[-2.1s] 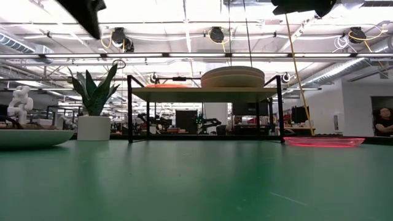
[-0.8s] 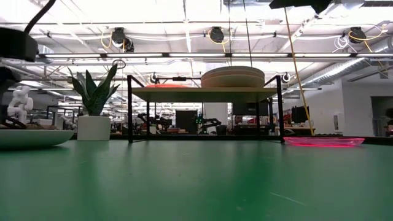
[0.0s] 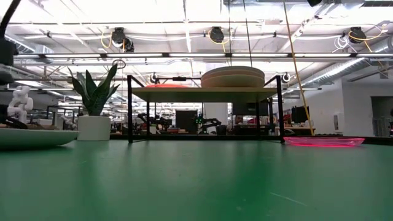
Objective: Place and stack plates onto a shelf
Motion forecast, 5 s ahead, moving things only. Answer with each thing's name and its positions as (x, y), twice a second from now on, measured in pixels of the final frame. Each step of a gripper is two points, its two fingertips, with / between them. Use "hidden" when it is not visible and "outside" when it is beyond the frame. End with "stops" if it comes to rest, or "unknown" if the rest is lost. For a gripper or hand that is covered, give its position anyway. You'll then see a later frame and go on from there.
white plate: (18, 138) (48, 99) (96, 67) (112, 64) (127, 62) (139, 60) (165, 58) (203, 46) (222, 28) (224, 42) (227, 57)
robot's left gripper: outside outside (48, 63)/(46, 64) (62, 68)/(59, 68) (66, 61)/(63, 62) (78, 49)/(73, 50) (125, 27)/(91, 31) (144, 11)/(122, 22) (151, 27)/(146, 29) (156, 40)/(154, 39) (159, 46)/(156, 45)
robot's right gripper: outside outside (210, 3)/(203, 15) (175, 43)/(171, 45) (182, 63)/(180, 62) (187, 67)/(187, 66) (189, 53)/(189, 53) (225, 39)/(225, 39) (235, 10)/(235, 10) (231, 37)/(231, 37) (233, 53)/(233, 53)

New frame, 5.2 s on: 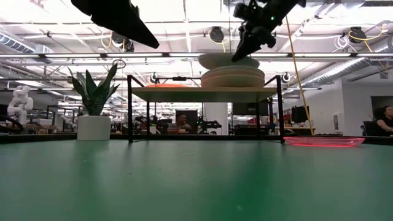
white plate: (228, 62) (228, 66) (229, 67) (229, 68) (230, 70) stops
translucent pink plate: (324, 142) (324, 142) (324, 142) (324, 142) (324, 142) (324, 142) (324, 142) (324, 142) (324, 142) (322, 141) (314, 137)
robot's left gripper: (158, 46)/(156, 45) (157, 48)/(154, 47) (155, 51)/(152, 49) (154, 52)/(150, 50) (151, 55)/(147, 54) (147, 56)/(142, 55) (146, 56)/(141, 54) (147, 55)/(142, 52) stops
robot's right gripper: (233, 59)/(233, 59) (233, 63)/(233, 63) (233, 63)/(233, 63) (236, 65)/(235, 65) (238, 54)/(238, 53) (251, 48)/(250, 49) (281, 72)/(279, 72) (311, 120)/(309, 119) (328, 137)/(326, 135) (329, 137)/(329, 137) (320, 128)/(320, 128)

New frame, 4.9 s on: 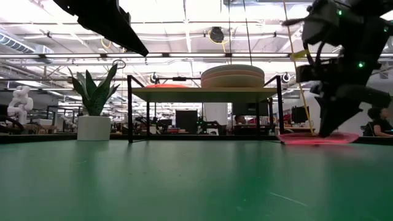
translucent pink plate: (318, 139) (295, 131) (281, 131) (282, 144) (279, 144) (281, 144) (275, 132) (256, 105) (250, 95) (249, 93) (249, 90)
robot's left gripper: (148, 54)/(143, 51) (148, 54)/(143, 51) (160, 64)/(153, 69) (199, 101)/(189, 122) (201, 101)/(191, 121) (201, 101)/(191, 121) (201, 101)/(191, 121) (208, 88)/(197, 112) (210, 90)/(199, 110) (208, 99)/(203, 107) (209, 95)/(204, 103)
robot's right gripper: (321, 130)/(321, 130) (306, 113)/(306, 113) (302, 106)/(302, 106) (312, 114)/(312, 114) (320, 144)/(312, 140) (316, 146)/(314, 145) (299, 119)/(299, 119) (285, 88)/(285, 88) (284, 74)/(284, 74) (286, 65)/(286, 65) (286, 65)/(286, 65)

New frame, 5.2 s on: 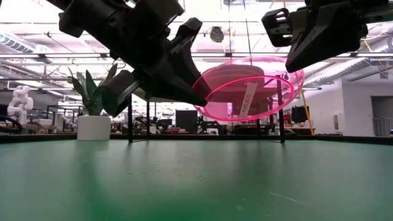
translucent pink plate: (249, 89) (249, 92) (249, 91) (249, 90) (249, 90) (232, 59) (210, 36) (190, 45) (178, 62) (174, 70) (170, 78)
robot's left gripper: (209, 95)/(204, 103) (209, 95)/(204, 102) (211, 93)/(206, 99) (209, 96)/(208, 96) (209, 95)/(209, 96) (206, 64)/(205, 65) (186, 28)/(186, 29) (177, 45)/(177, 45) (167, 61)/(167, 62) (166, 66)/(166, 66) (163, 67)/(164, 70)
robot's right gripper: (287, 67)/(287, 67) (286, 70)/(286, 70) (286, 70)/(286, 70) (282, 68)/(281, 68) (274, 43)/(262, 47) outside outside outside outside stops

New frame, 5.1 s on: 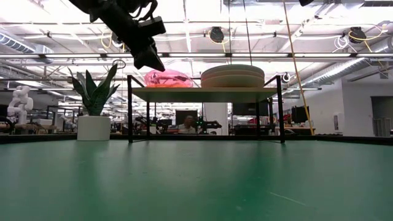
robot's left gripper: (163, 67)/(164, 70) (165, 70)/(165, 72) (162, 58)/(164, 59) (155, 45)/(156, 44) (143, 9)/(141, 6) (120, 22)/(120, 22) (111, 41)/(111, 41) (95, 51)/(95, 51) (89, 70)/(89, 70) (89, 67)/(89, 67) (87, 55)/(87, 55)
robot's right gripper: outside outside outside outside (284, 6)/(284, 6) (300, 26)/(300, 26) (319, 45)/(319, 45) (324, 51)/(324, 51) (321, 55)/(321, 55) (323, 59)/(323, 59) (335, 34)/(335, 34)

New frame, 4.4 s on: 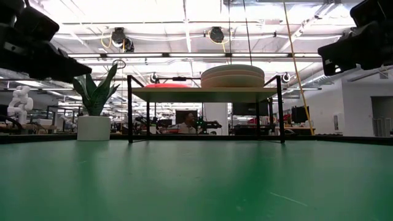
robot's left gripper: (89, 71)/(89, 71) (87, 56)/(87, 56) (88, 52)/(88, 52) (88, 52)/(88, 52) (89, 53)/(89, 53) (95, 55)/(95, 55) (99, 62)/(99, 62) (98, 63)/(98, 63) (98, 59)/(98, 59) stops
robot's right gripper: (322, 59)/(322, 59) (330, 44)/(330, 44) (323, 48)/(323, 48) (317, 53)/(317, 53) stops

